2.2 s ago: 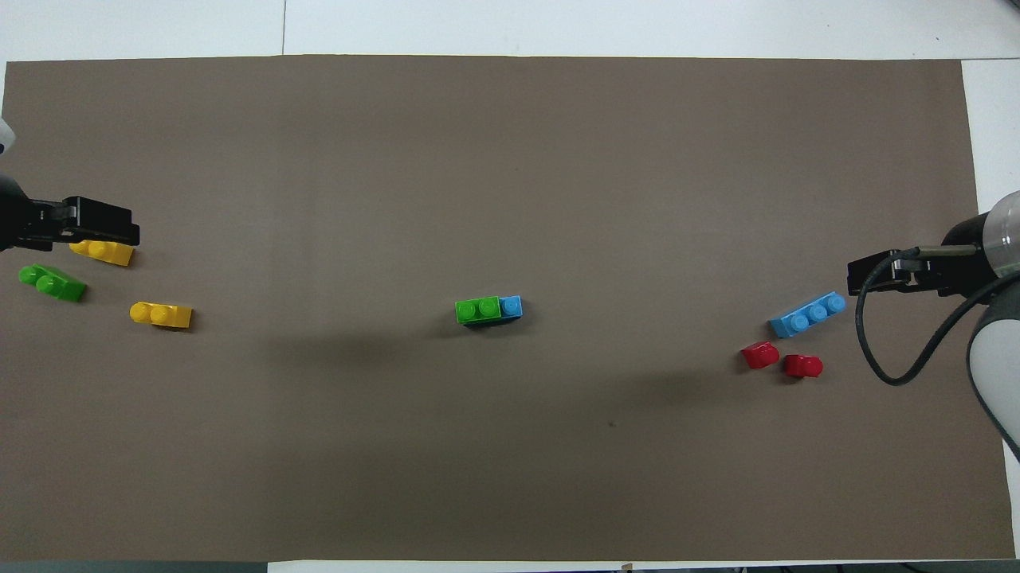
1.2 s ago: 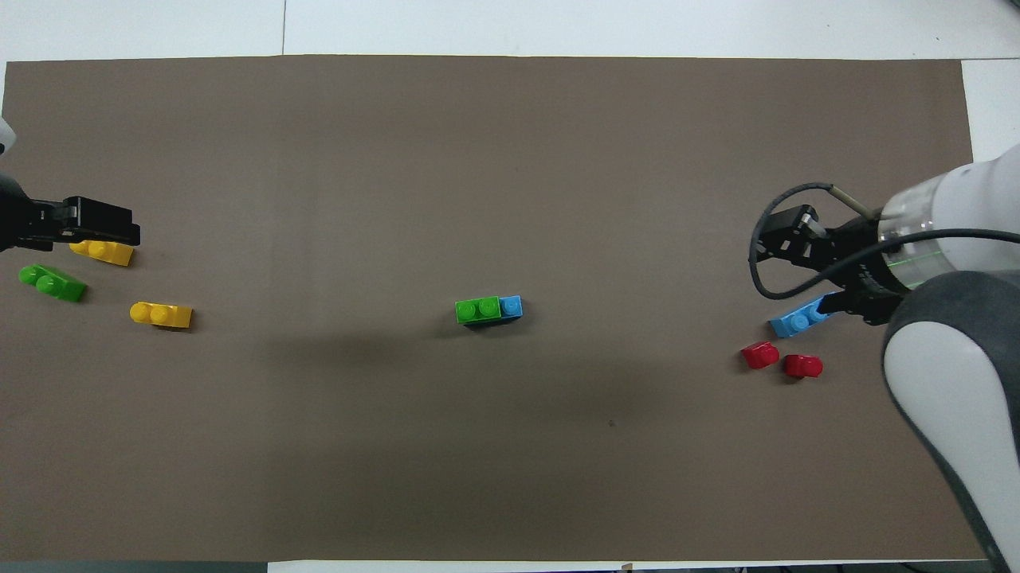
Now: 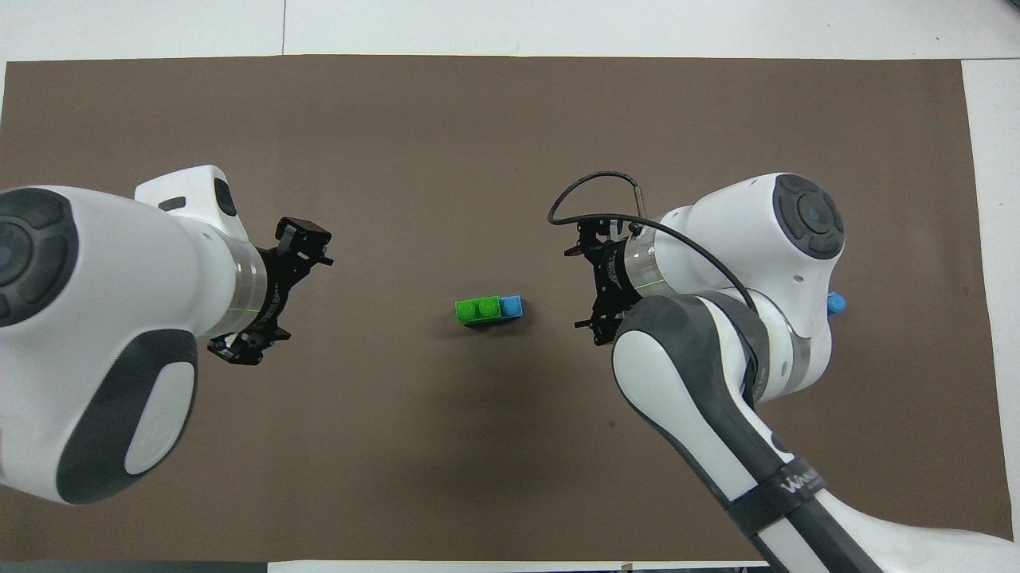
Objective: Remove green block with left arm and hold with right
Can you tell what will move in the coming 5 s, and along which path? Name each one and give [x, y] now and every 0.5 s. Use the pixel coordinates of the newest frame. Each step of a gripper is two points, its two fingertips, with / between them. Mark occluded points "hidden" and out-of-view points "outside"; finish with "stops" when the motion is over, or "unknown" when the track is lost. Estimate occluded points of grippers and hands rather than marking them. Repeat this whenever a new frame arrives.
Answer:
green block: [478, 310] [478, 310] [478, 310] [478, 310] [478, 310] [478, 310] [479, 309] [480, 307] [480, 305] [481, 303] [459, 298]
robot's left gripper: [318, 257]/[278, 324] [380, 288]/[371, 362] [431, 281]/[438, 349] [455, 277]/[467, 339] [455, 269]/[468, 330] [456, 273]/[469, 331] [456, 273]/[469, 331] [456, 275]/[468, 332] [463, 286]/[471, 328] [465, 294]/[469, 315] [451, 288]/[454, 310]
robot's right gripper: [581, 321]/[571, 256] [551, 329]/[543, 267] [538, 334]/[530, 275] [522, 333]/[517, 275] [519, 333]/[513, 277] [519, 333]/[514, 279] [513, 317]/[511, 294] stops

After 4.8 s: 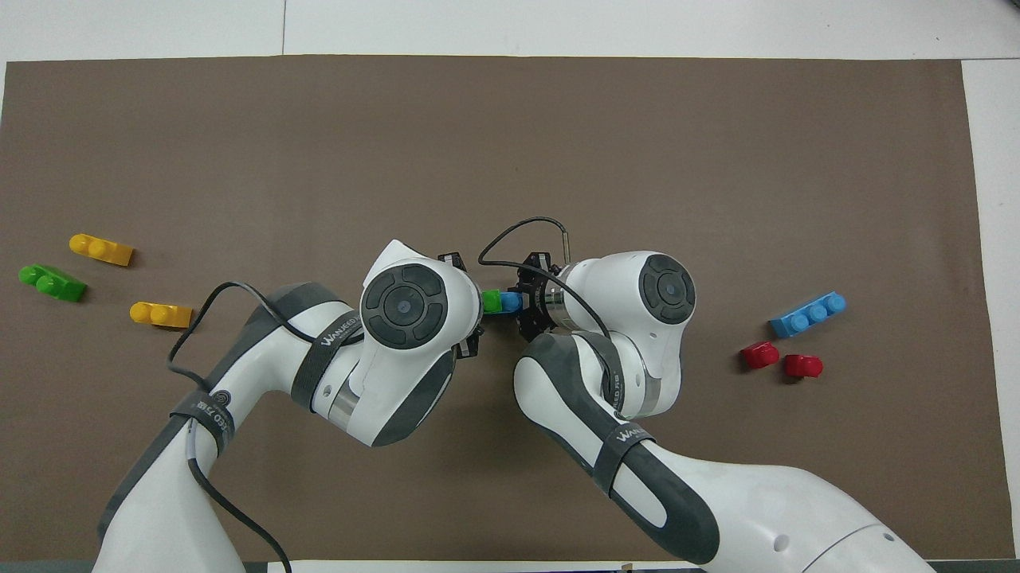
green block: [480, 302] [411, 291] [284, 276] [195, 262] [197, 245] [209, 236] [216, 234] stops
long blue block: [492, 306] [509, 295] [599, 268] [721, 263] [763, 268] [756, 265] [745, 266] stops
robot's left gripper: [464, 291]/[468, 312] [401, 279]/[405, 303] [253, 256]/[252, 283] [174, 247]/[166, 272] [184, 225]/[176, 247] [201, 218]/[194, 237] [207, 214]/[197, 238] [204, 190]/[175, 238] [174, 188]/[127, 233] [136, 206]/[65, 234] [121, 250]/[38, 260]
robot's right gripper: [513, 312]/[513, 292] [516, 310]/[515, 289] [625, 264]/[619, 244] [751, 266]/[743, 247] [779, 273]/[772, 253] [773, 269]/[767, 249] [764, 271]/[754, 242] [783, 272]/[765, 218] [827, 278]/[784, 225] [934, 293]/[857, 267] [929, 264]/[848, 254]

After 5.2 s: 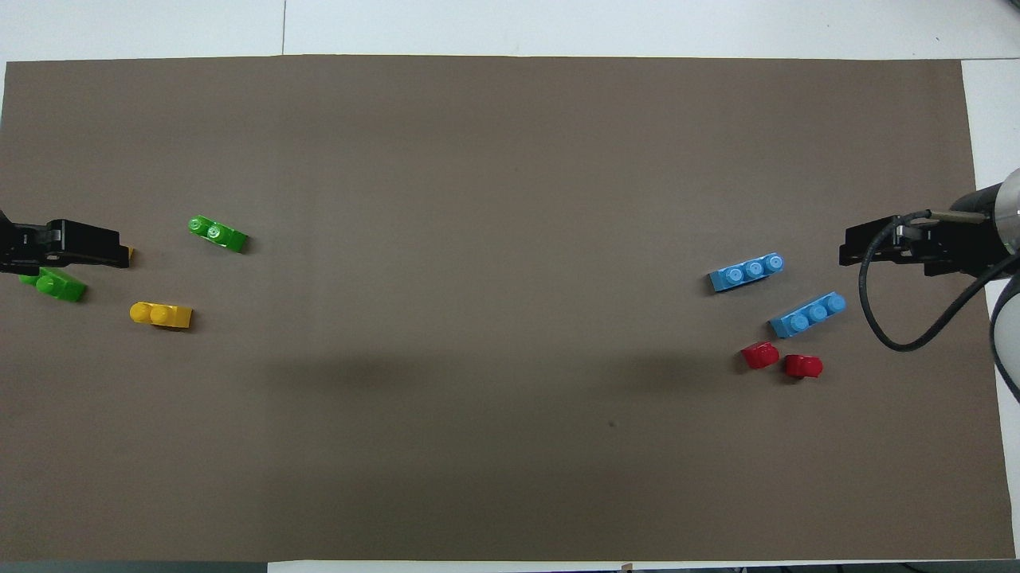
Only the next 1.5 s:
robot's left gripper: [117, 255]/[32, 263] [131, 269]/[48, 277] [130, 276]/[47, 284] [131, 278]/[48, 285]

